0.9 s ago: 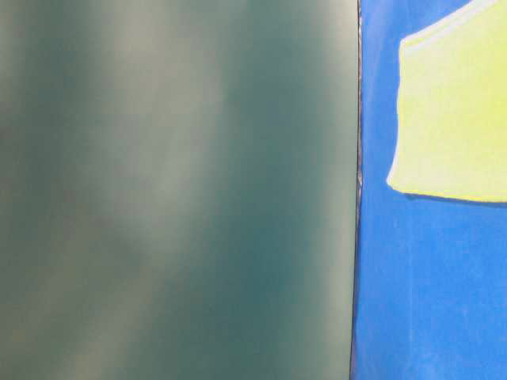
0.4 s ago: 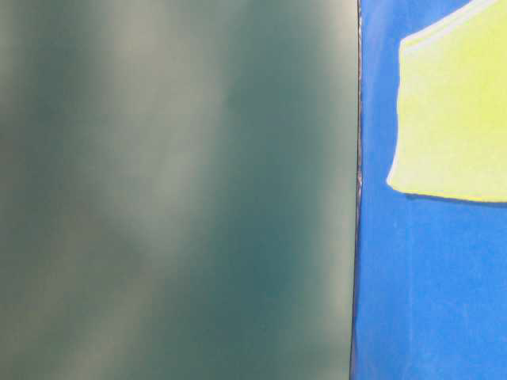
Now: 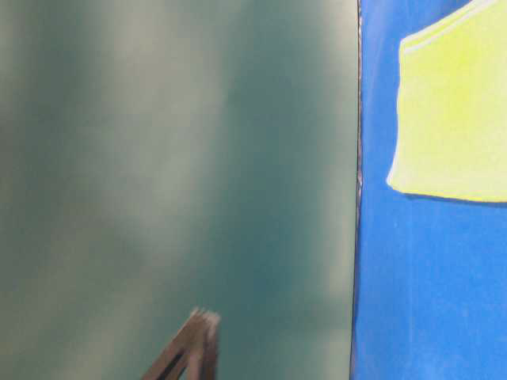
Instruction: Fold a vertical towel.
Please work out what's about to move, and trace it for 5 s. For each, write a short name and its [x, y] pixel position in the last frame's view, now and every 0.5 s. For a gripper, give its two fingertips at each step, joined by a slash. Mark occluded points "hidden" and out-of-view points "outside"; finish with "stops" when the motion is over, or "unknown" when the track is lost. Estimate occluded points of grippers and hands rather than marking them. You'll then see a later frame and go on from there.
yellow towel: [458, 111] [458, 111] [458, 111] [457, 110] [451, 107] [439, 103] [419, 99] [422, 93] [449, 90] [468, 89] [468, 89]
left gripper: [215, 315]/[197, 311] [324, 221]/[315, 218] [390, 178]/[385, 175] [406, 164]/[402, 162] [395, 167]/[391, 165] [371, 168]/[367, 166] [330, 165]/[325, 163] [340, 158]/[333, 156] [404, 155]/[397, 152] [465, 155]/[457, 150] [491, 165]/[489, 155]
right gripper: outside [354, 33]/[350, 36] [404, 54]/[399, 56] [411, 61]/[406, 63] [395, 60]/[390, 63] [368, 59]/[363, 61] [327, 56]/[322, 58] [310, 47]/[304, 51] outside outside outside

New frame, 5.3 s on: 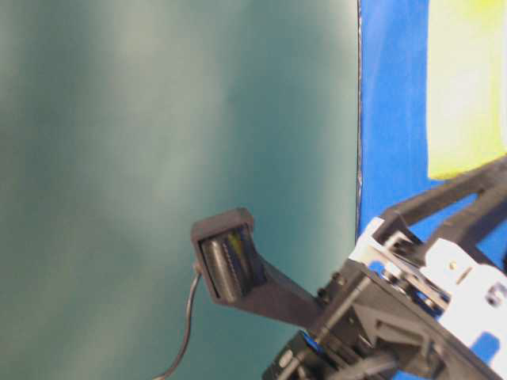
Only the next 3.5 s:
left gripper: [505, 170]/[505, 158] [390, 216]/[362, 210] [158, 279]/[145, 272] outside outside outside outside outside

